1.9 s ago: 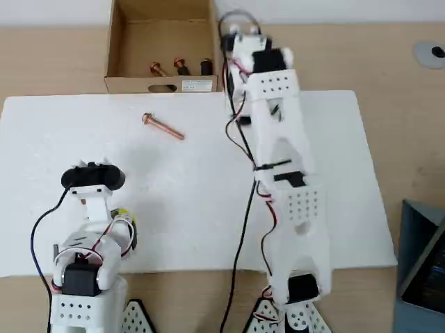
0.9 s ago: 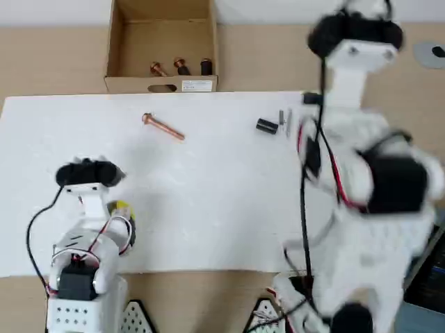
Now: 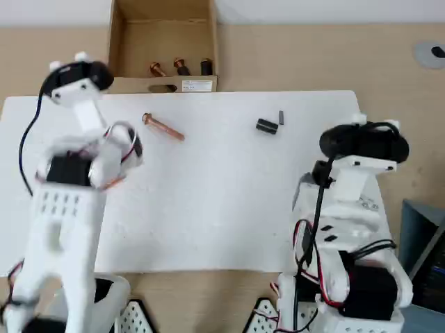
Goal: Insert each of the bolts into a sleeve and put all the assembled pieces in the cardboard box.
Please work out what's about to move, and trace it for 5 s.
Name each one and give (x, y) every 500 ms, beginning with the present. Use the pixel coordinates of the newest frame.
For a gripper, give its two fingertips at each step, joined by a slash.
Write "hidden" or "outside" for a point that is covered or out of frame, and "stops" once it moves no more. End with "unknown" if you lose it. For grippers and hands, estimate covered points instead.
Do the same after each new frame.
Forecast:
copper bolt: (163, 126) (163, 126) (163, 126) (161, 128) (158, 133) (154, 118) (149, 75) (145, 31) (128, 87) (108, 167) (119, 190)
black sleeve: (323, 174) (321, 181) (321, 185) (321, 185) (321, 185) (320, 186) (318, 189) (317, 192) (302, 188) (283, 183) (258, 188)
left gripper: (111, 140)/(124, 136) (126, 131)/(146, 118) (138, 127)/(161, 110) (142, 129)/(163, 116) (144, 129)/(157, 120) (144, 111)/(154, 106) (142, 67)/(156, 64) (139, 23)/(157, 22) (120, 78)/(138, 76) (95, 156)/(115, 154) (106, 179)/(123, 177)
right gripper: (313, 176)/(331, 177) (311, 182)/(330, 183) (310, 185)/(329, 187) (310, 185)/(329, 187) (310, 185)/(329, 187) (309, 186)/(328, 188) (308, 186)/(327, 189) (306, 187)/(326, 190) (292, 187)/(311, 187) (275, 186)/(293, 183) (251, 191)/(268, 185)

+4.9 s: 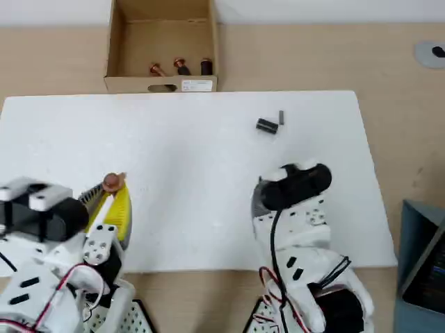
copper bolt: (117, 195) (130, 171) (159, 172) (176, 180) (187, 189) (199, 199) (207, 214) (217, 212) (227, 205) hidden hidden
black sleeve: (266, 186) (226, 194) (203, 202) (199, 205) (202, 205) (206, 205) (207, 212) hidden hidden hidden hidden
left gripper: (105, 185)/(122, 183) (109, 159)/(127, 153) (136, 159)/(155, 152) (152, 163)/(172, 157) (165, 170)/(184, 168) (179, 178)/(197, 179) (189, 185)/(207, 199) (158, 185)/(173, 196) (118, 184)/(128, 186) (99, 197)/(108, 197) (96, 212)/(106, 212)
right gripper: (259, 189)/(276, 183) (220, 202)/(235, 192) (196, 210)/(212, 196) (191, 211)/(208, 196) (194, 211)/(209, 196) (198, 212)/(211, 196) (199, 217)/(212, 201) (207, 213)/(221, 199) (217, 207)/(233, 195) (222, 181)/(239, 170) (210, 122)/(226, 113)

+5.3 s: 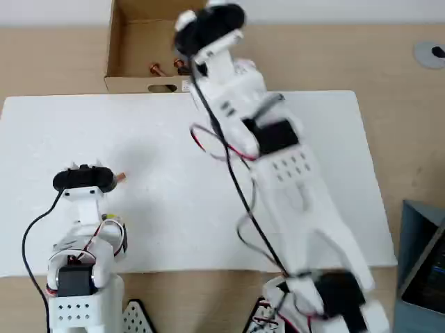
copper bolt: (191, 58) hidden hidden hidden hidden hidden hidden (202, 49) stops
right gripper: (189, 71)/(204, 62) (183, 62)/(197, 53) (185, 64)/(200, 53) (184, 62)/(205, 44) (185, 61)/(207, 44) (201, 73)/(222, 56) (229, 92)/(247, 75) (256, 112)/(272, 94) (268, 131)/(280, 109) (270, 141)/(277, 116) (270, 135)/(277, 113)

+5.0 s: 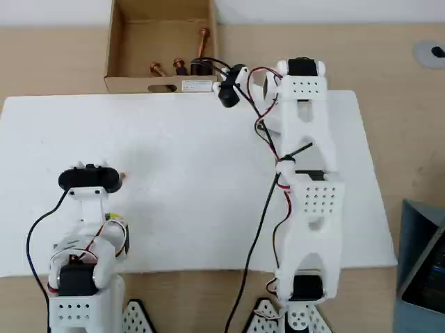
black sleeve: (267, 126) hidden hidden hidden hidden hidden hidden hidden (334, 183) (334, 181) (333, 178)
left gripper: (100, 212)/(111, 212) (100, 212)/(111, 212) (100, 212)/(111, 212) (100, 212)/(111, 212) (100, 212)/(111, 212) (100, 212)/(111, 212) (98, 209)/(108, 208) (94, 205)/(105, 201) (90, 201)/(102, 195) (91, 202)/(108, 184) (89, 213)/(103, 199)
right gripper: (270, 135)/(277, 113) (264, 137)/(271, 115) (263, 135)/(269, 119) (261, 125)/(267, 112) (268, 123)/(276, 111) (287, 144)/(297, 133) (303, 163)/(314, 152) (316, 175)/(326, 162) (329, 186)/(337, 173) (333, 189)/(341, 175) (333, 186)/(341, 172)

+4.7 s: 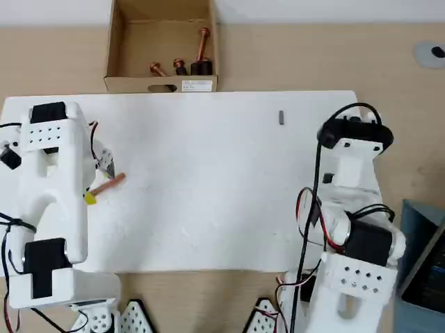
copper bolt: (103, 188) (103, 188) (98, 177) (95, 165) (95, 164) (94, 165) (92, 167) (90, 170) (101, 117) (114, 86) (122, 99)
black sleeve: (333, 180) (334, 177) (334, 176) (333, 176) (331, 172) (330, 169) (330, 169) (330, 169) (334, 160) (339, 165) (335, 176)
left gripper: (92, 203)/(113, 178) (87, 220)/(96, 212) (83, 198)/(89, 193) (79, 183)/(85, 178) (80, 176)/(91, 162) (81, 173)/(95, 153) (81, 173)/(91, 158) (81, 173)/(88, 163) (90, 114)/(98, 108) (111, 86)/(124, 82) (121, 100)/(136, 97)
right gripper: (332, 187)/(341, 173) (333, 184)/(341, 171) (333, 184)/(341, 170) (332, 184)/(340, 170) (330, 179)/(339, 166) (328, 176)/(338, 163) (328, 176)/(338, 163) (328, 176)/(338, 163) (330, 169)/(343, 157) (332, 172)/(348, 164) (326, 179)/(344, 176)

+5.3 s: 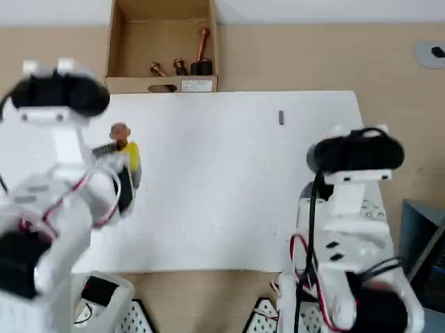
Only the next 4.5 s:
copper bolt: (121, 146) (125, 169) (135, 160) (159, 163) (165, 168) (166, 172) (174, 183) (186, 197) (196, 201) (200, 205)
black sleeve: (325, 189) hidden (243, 180) (200, 190) (191, 197) (192, 195) (193, 196) (193, 198) stops
left gripper: (117, 146)/(132, 142) (115, 163)/(133, 159) (117, 157)/(137, 150) (136, 160)/(159, 153) (143, 161)/(165, 155) (143, 164)/(165, 160) (150, 174)/(172, 171) (161, 187)/(184, 185) (170, 186)/(203, 192) (161, 187)/(192, 194)
right gripper: (314, 186)/(334, 187) (281, 184)/(299, 180) (235, 188)/(253, 179) (193, 199)/(209, 184) (185, 205)/(199, 188) (185, 203)/(199, 186) (186, 204)/(199, 186) (186, 207)/(199, 188) stops

